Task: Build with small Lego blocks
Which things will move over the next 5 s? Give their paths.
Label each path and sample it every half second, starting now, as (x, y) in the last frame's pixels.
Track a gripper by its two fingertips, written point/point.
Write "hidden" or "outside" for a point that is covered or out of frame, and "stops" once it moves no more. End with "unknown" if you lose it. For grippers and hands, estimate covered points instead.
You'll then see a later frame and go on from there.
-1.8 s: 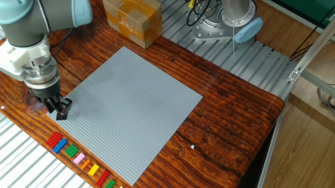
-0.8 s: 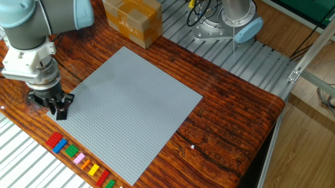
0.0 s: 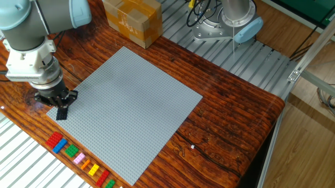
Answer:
gripper: (65, 111)/(64, 111) (73, 104)/(64, 105) (73, 103)/(58, 105) (70, 104)/(55, 106) (67, 106)/(52, 108) (66, 109)/(52, 112) (66, 111)/(52, 114) (65, 113)/(52, 115) (67, 112)/(53, 115) stops

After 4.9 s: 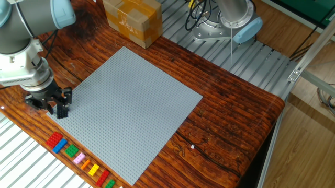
black Lego plate: (62, 110) (62, 110) (61, 110) (58, 110) (54, 111) (52, 110) (57, 111) (61, 113) (65, 115) (67, 115) (68, 114)
gripper: (67, 110)/(53, 113) (68, 111)/(55, 114) (64, 113)/(60, 114) (60, 111)/(59, 111) (54, 113)/(53, 113) (52, 112)/(51, 112) (57, 113)/(56, 113) (63, 116)/(62, 116) (64, 118)/(64, 117) (66, 116)/(66, 116) (67, 115)/(67, 115)

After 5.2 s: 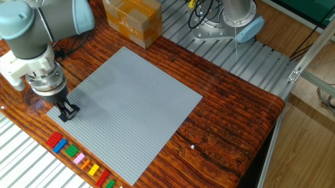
gripper: (67, 115)/(67, 115) (68, 116)/(67, 116) (70, 112)/(70, 111) (72, 112)/(68, 109) (73, 112)/(66, 108) (72, 112)/(65, 107) (72, 113)/(63, 107) (72, 114)/(63, 108) (70, 113)/(64, 108) (68, 108)/(65, 106) (66, 103)/(66, 103)

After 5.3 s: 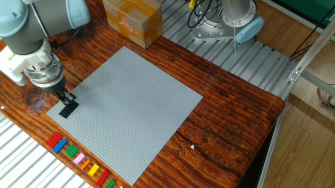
gripper: (67, 103)/(66, 103) (67, 103)/(66, 103) (67, 104)/(67, 104) (68, 104)/(67, 103) (68, 103)/(68, 103) (68, 102)/(68, 102) (70, 102)/(70, 102) (71, 106)/(71, 106) (73, 117)/(73, 117) (71, 122)/(71, 122) (71, 122)/(70, 122)

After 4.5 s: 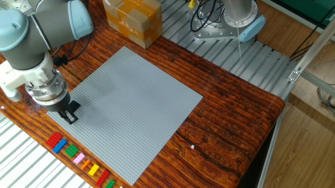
gripper: (71, 122)/(71, 122) (71, 122)/(70, 122) (71, 121)/(71, 121) (71, 119)/(70, 118) (70, 117)/(70, 117) (69, 117)/(69, 117) (69, 117)/(69, 116) (67, 111)/(66, 111) (63, 107)/(63, 107) (61, 107)/(61, 107) (60, 108)/(60, 108)

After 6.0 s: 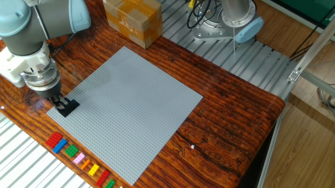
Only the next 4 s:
gripper: (60, 109)/(60, 109) (60, 109)/(60, 109) (60, 108)/(59, 108) (61, 107)/(61, 107) (65, 107)/(65, 107) (69, 107)/(69, 107) (70, 109)/(70, 109) (69, 110)/(69, 110) (70, 112)/(70, 112)

